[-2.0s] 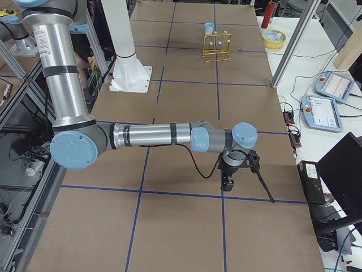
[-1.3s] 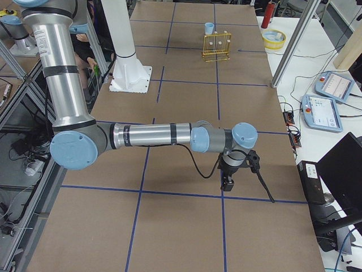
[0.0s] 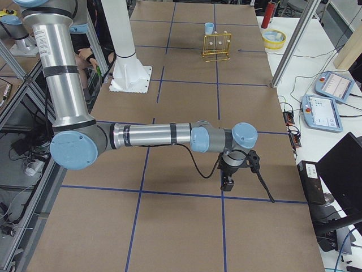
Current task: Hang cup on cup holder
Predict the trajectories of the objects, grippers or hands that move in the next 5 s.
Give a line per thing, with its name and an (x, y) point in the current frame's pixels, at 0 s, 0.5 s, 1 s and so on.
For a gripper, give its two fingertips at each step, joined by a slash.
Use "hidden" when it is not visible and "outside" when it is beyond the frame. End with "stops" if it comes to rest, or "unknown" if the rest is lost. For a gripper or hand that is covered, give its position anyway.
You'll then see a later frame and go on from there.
robot's left gripper: outside outside outside outside/(214, 2) (215, 3)/(213, 8) (212, 5)/(210, 11) (208, 8)/(207, 13) (207, 12)/(206, 16) (206, 13)/(205, 17) (205, 16)/(204, 21) (205, 21)/(204, 26)

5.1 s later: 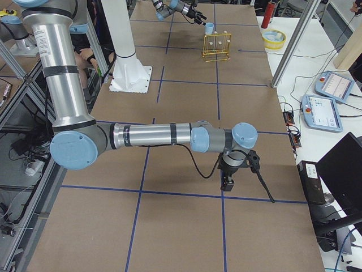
robot's left gripper: (205, 22)/(204, 27) (206, 25)/(205, 31) (206, 29)/(205, 35) (206, 31)/(206, 37) (206, 31)/(206, 37) (207, 32)/(206, 37) (207, 33)/(206, 38) (208, 32)/(208, 37) stops

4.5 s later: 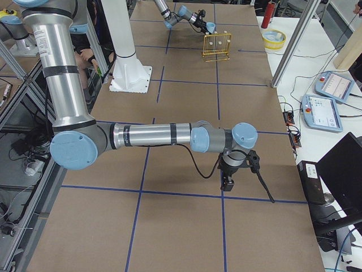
light blue cup: (210, 28) (211, 26) (211, 24) (210, 17) (210, 10) (211, 6) (211, 3) (211, 1) (208, 3) (207, 5) (207, 9)
robot's left gripper: (210, 32)/(210, 37) (210, 34)/(210, 37) (211, 31)/(211, 34) (212, 22)/(210, 27) (213, 15)/(210, 21) (216, 6)/(213, 15) outside/(216, 5) outside outside outside/(209, 3) (210, 5)/(209, 8)

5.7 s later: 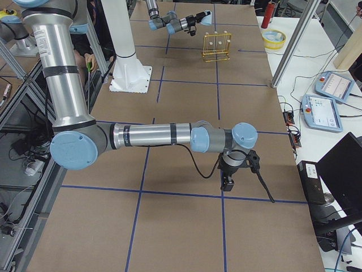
light blue cup: (206, 18) (208, 22) (209, 26) (209, 28) (210, 29) (209, 30) (209, 32) (208, 34) (207, 37) stops
robot's left gripper: (209, 15)/(209, 17) (211, 20)/(210, 22) (212, 24)/(211, 25) (212, 25)/(211, 27) (212, 27)/(211, 29) (212, 28)/(211, 30) (212, 28)/(211, 30) (211, 28)/(210, 31) (210, 24)/(209, 28) (207, 14)/(207, 20) (205, 5)/(205, 15)

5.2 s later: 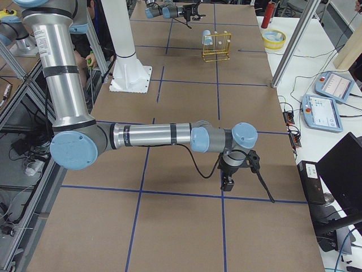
robot's left gripper: (205, 5)/(205, 17) (205, 7)/(203, 19) (207, 13)/(204, 21) (208, 17)/(205, 22) (202, 22)/(201, 24) (203, 13)/(203, 16) outside outside outside outside outside

